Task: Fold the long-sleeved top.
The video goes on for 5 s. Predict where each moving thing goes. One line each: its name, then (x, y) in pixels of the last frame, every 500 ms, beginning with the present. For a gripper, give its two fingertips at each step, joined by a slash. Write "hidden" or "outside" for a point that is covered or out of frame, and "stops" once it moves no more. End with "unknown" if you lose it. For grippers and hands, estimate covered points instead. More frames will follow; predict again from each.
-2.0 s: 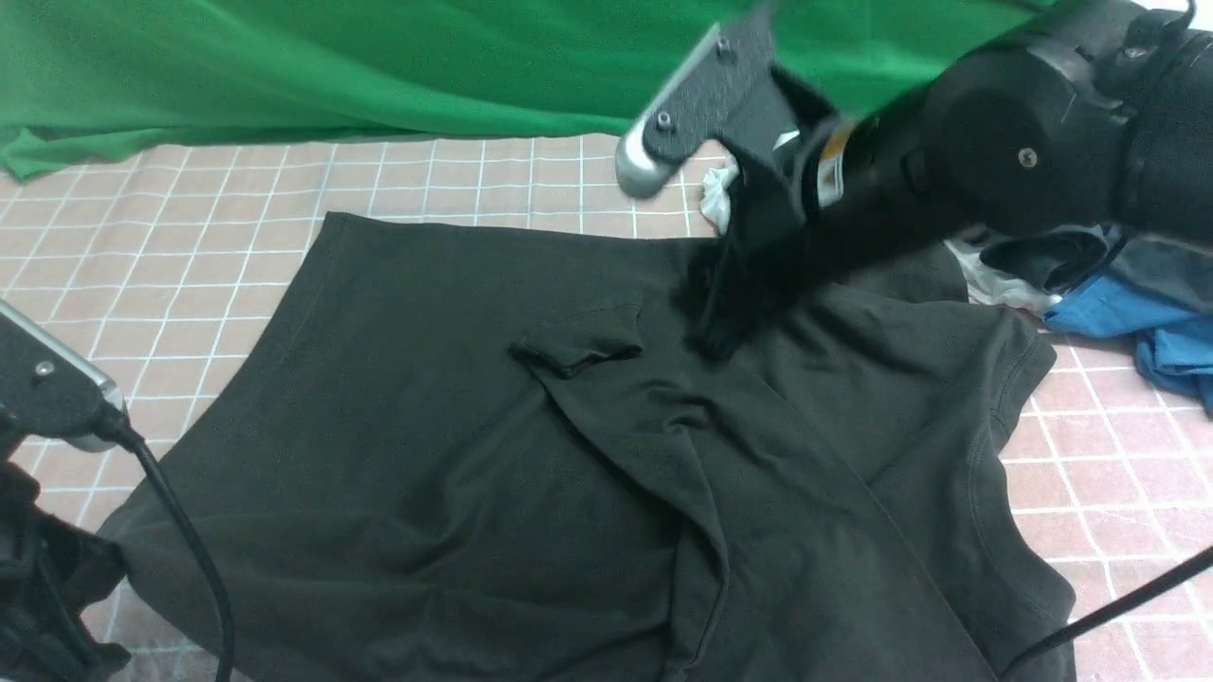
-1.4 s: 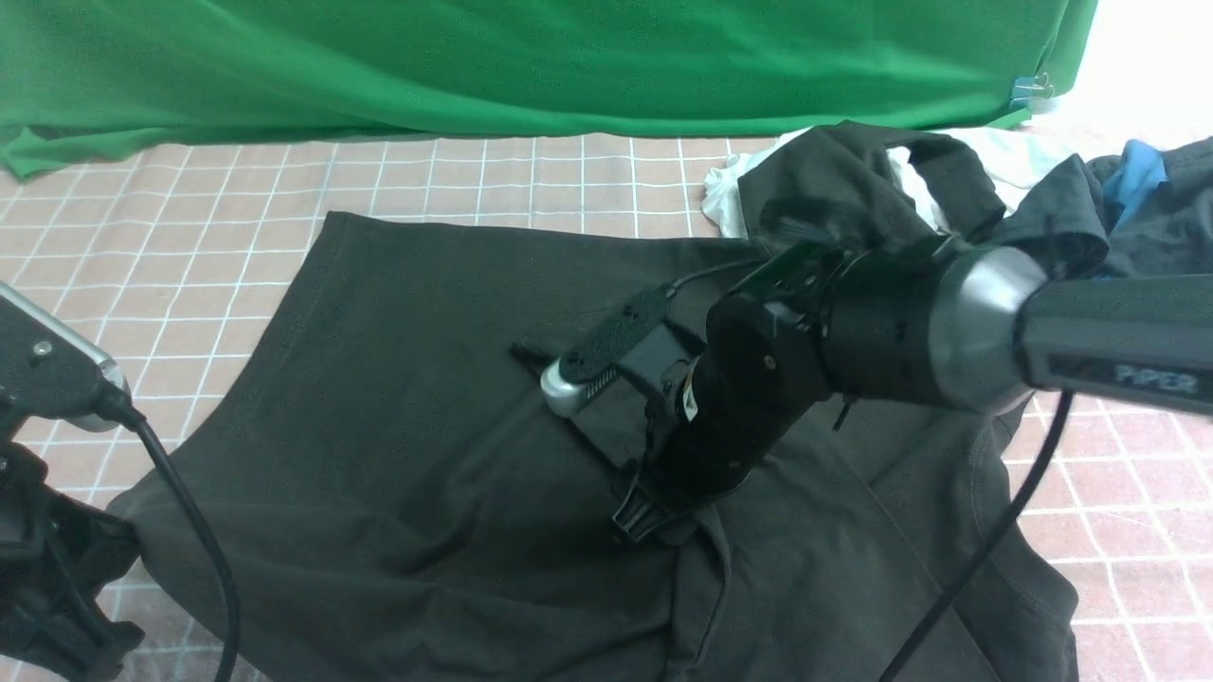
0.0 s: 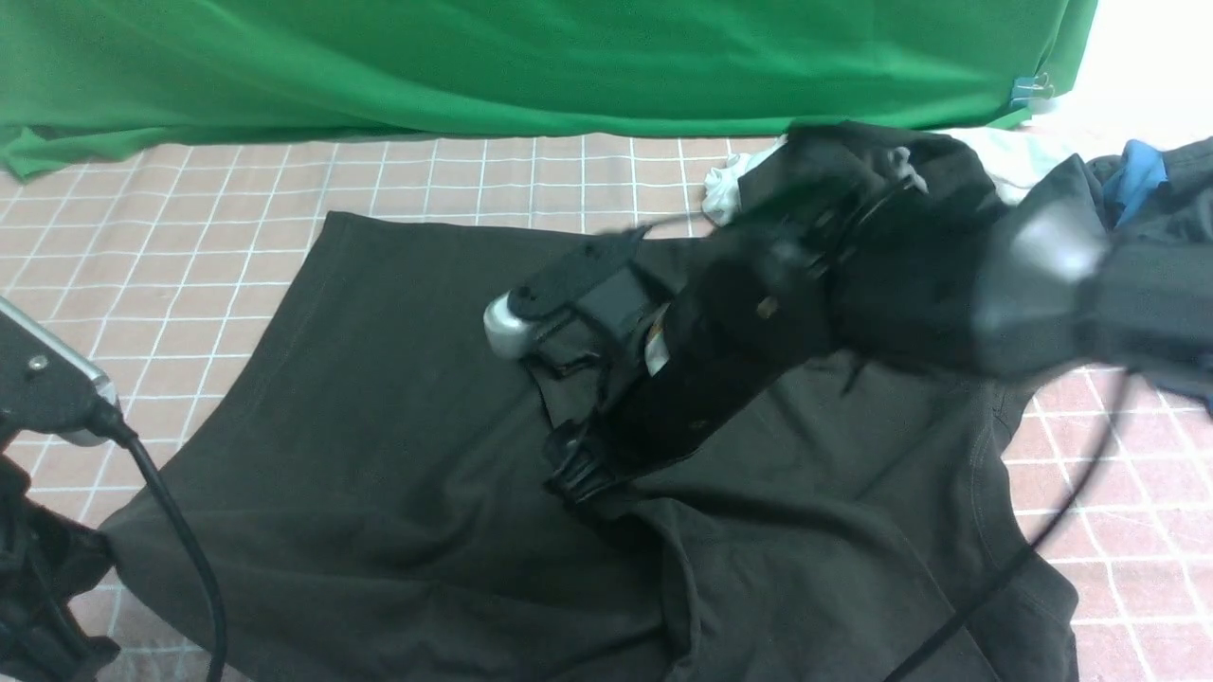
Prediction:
dark grey long-sleeved top: (648, 457) (648, 457) (648, 457) (650, 459) (659, 470) (667, 481) stops
robot's left gripper: (34, 604)/(40, 609) (40, 589)/(46, 594) (44, 584)/(50, 589) (48, 586)/(54, 591) (31, 630)/(37, 635) outside outside outside outside stops
robot's right gripper: (612, 533)/(687, 479) outside outside outside outside outside outside (701, 466)/(743, 403) (709, 513)/(728, 448) (697, 450)/(703, 426) (649, 377)/(659, 355)

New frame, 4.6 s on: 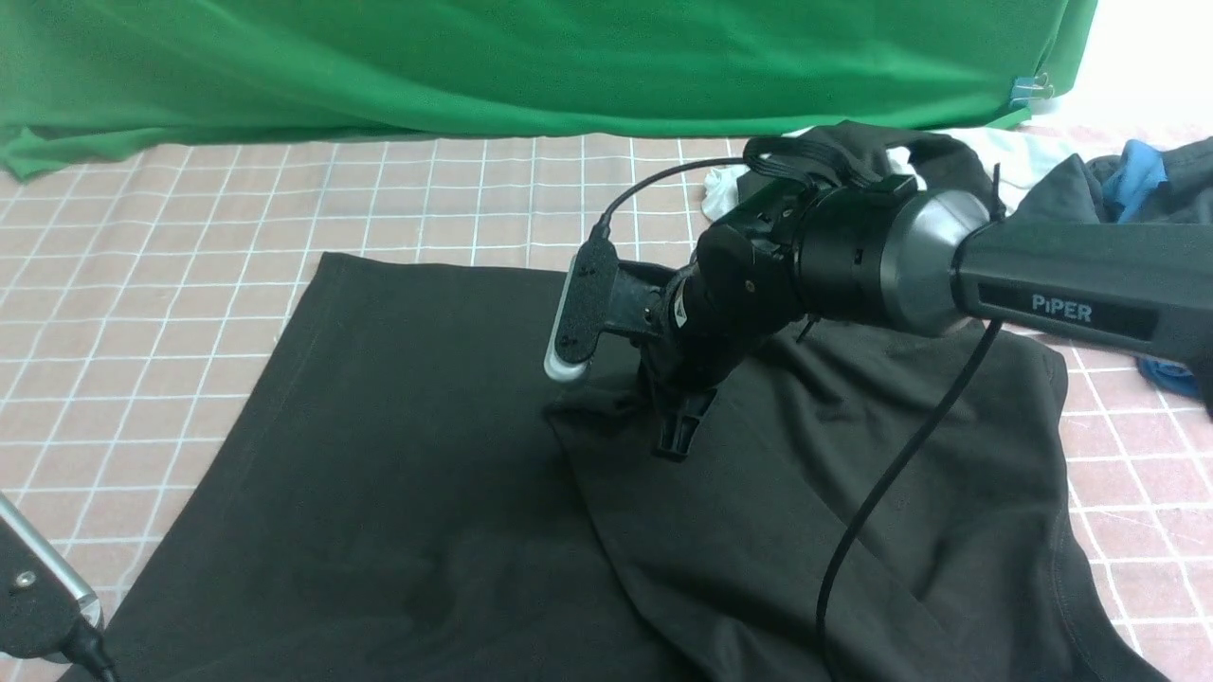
robot's right gripper: (694, 445)/(698, 432) (643, 384)/(663, 342) (576, 393)/(633, 351) (544, 421)/(604, 388) (554, 393)/(612, 365) (566, 429)/(607, 407) (590, 390)/(597, 385) (517, 359)/(524, 353) (446, 367)/(455, 361) (471, 413)/(540, 367) outside

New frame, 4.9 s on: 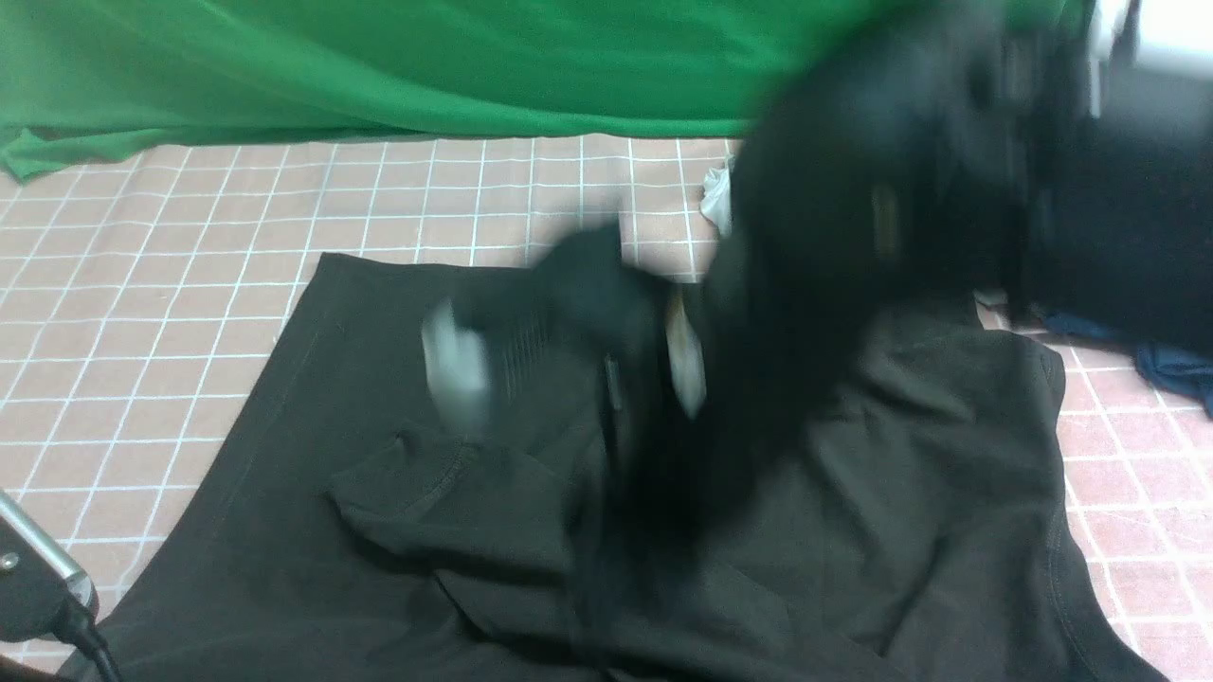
robot's right gripper: (653, 646)/(710, 578) outside outside outside outside (1008, 515)/(1081, 490) (1094, 476)/(1186, 495) (1025, 545)/(1106, 563) (1136, 555)/(1145, 555) (1171, 472)/(1198, 464) (1182, 590)/outside

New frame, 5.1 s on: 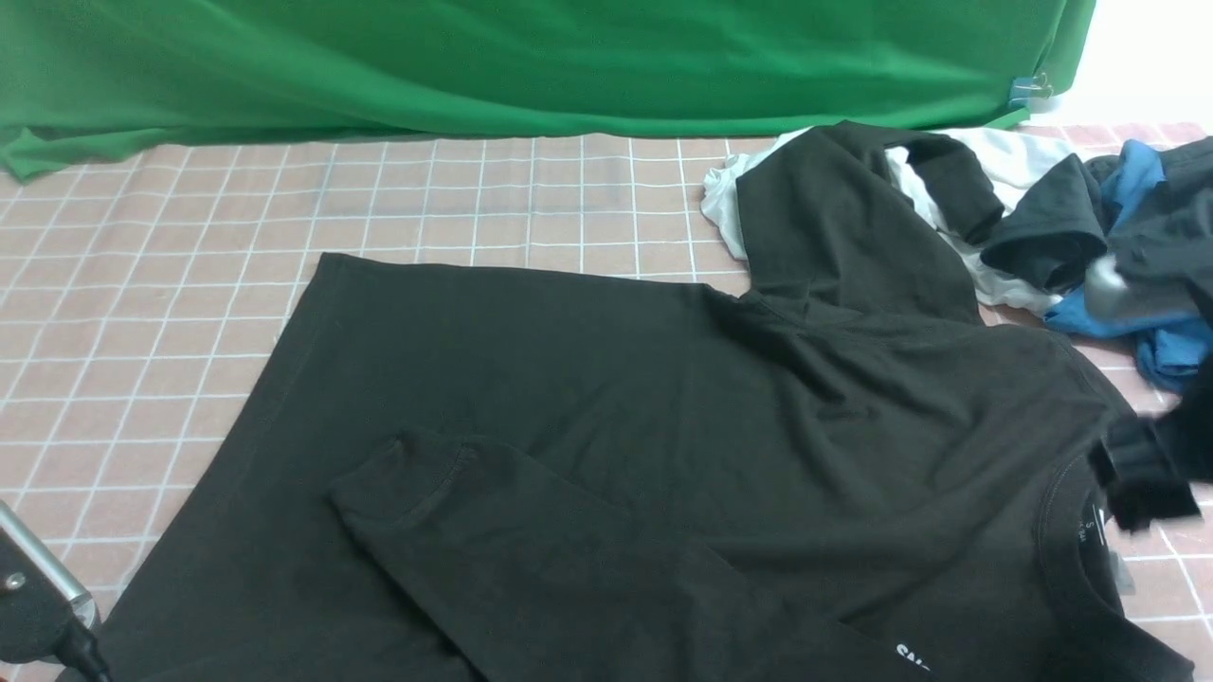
dark grey long-sleeved top: (682, 477) (682, 477) (686, 478) (709, 481) stops
robot's right gripper: (1182, 625)/outside outside outside outside outside (997, 298)/(1016, 299) (899, 203)/(956, 208) (993, 235)/(1051, 235) (984, 270)/(998, 270) (1012, 192)/(1019, 191) (995, 79)/(1002, 77)

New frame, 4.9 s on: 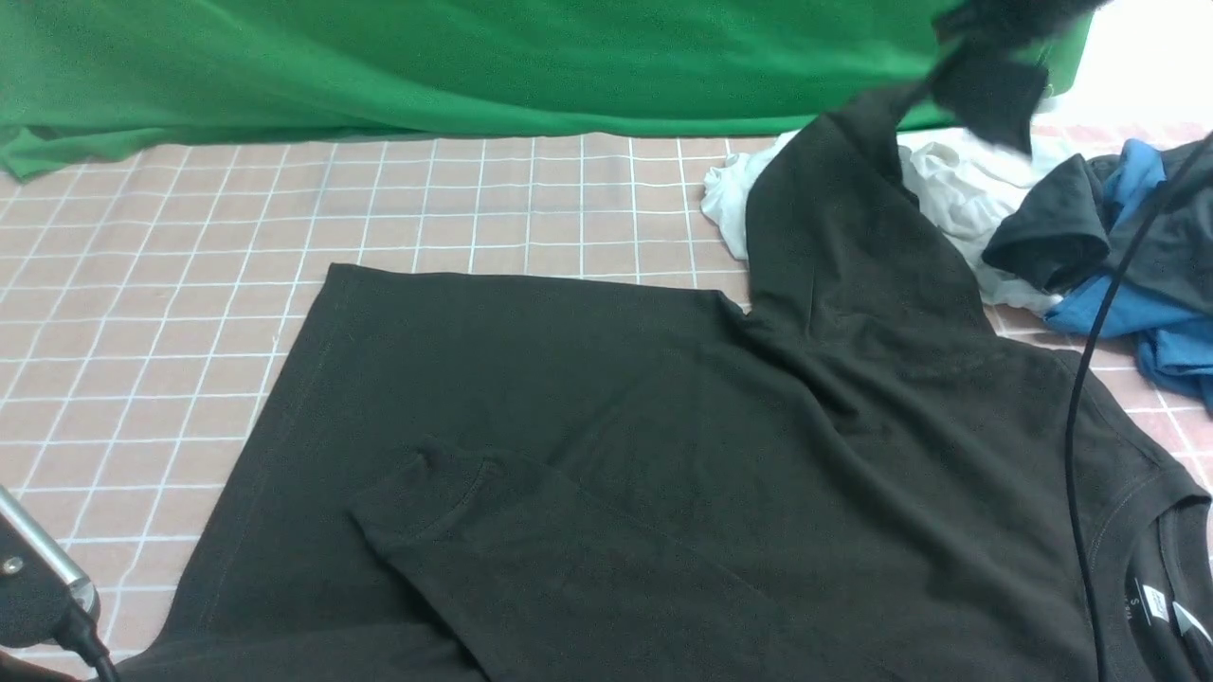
dark grey long-sleeved top: (713, 477) (709, 468) (705, 478) (701, 488) stops
robot's right gripper: (1007, 119)/(1014, 117) (854, 17)/(860, 13) (783, 82)/(790, 78) (711, 372)/(715, 362) (727, 469)/(756, 422) (804, 524)/(870, 481) (797, 550)/(837, 514) (818, 524)/(823, 520) (825, 476)/(836, 466) (796, 472)/(830, 423) (782, 480)/(793, 452)

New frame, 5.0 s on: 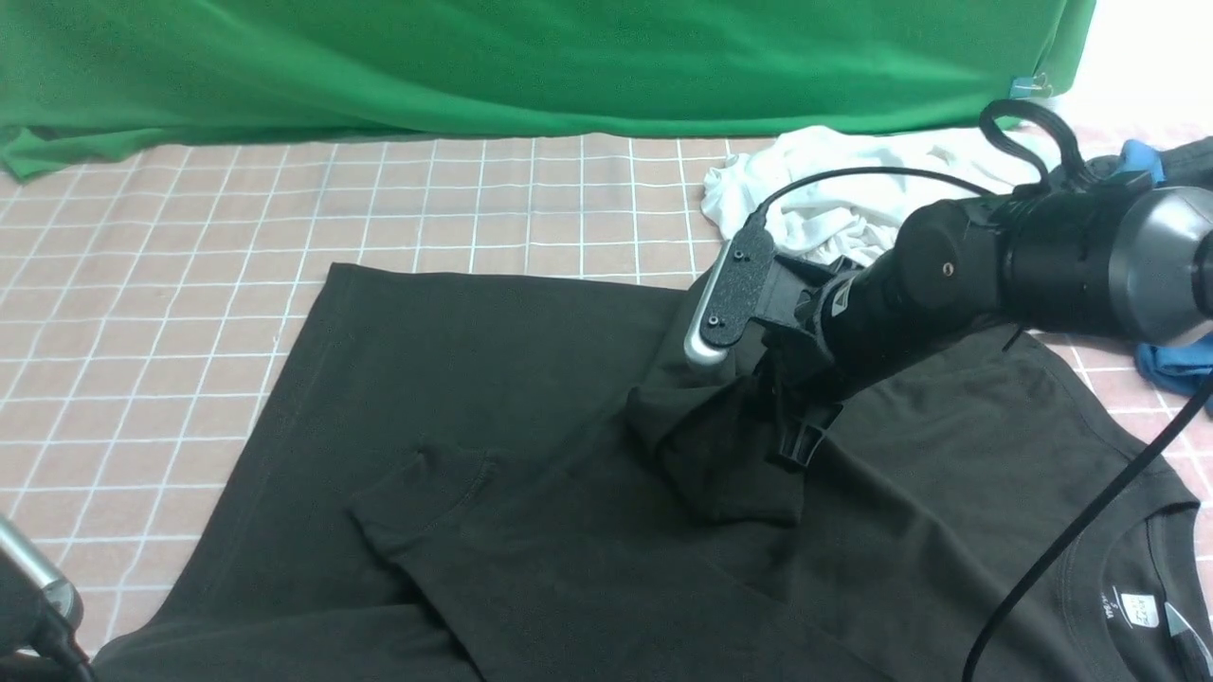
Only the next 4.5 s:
robot's right gripper: (782, 480)/(793, 452) (799, 471)/(800, 468) (778, 505)/(788, 439) (784, 494)/(785, 487) (793, 452)/(796, 446) (631, 452)/(636, 446) (527, 440)/(588, 382) (603, 652)/(641, 560) (563, 668)/(581, 571) (628, 622)/(628, 607)

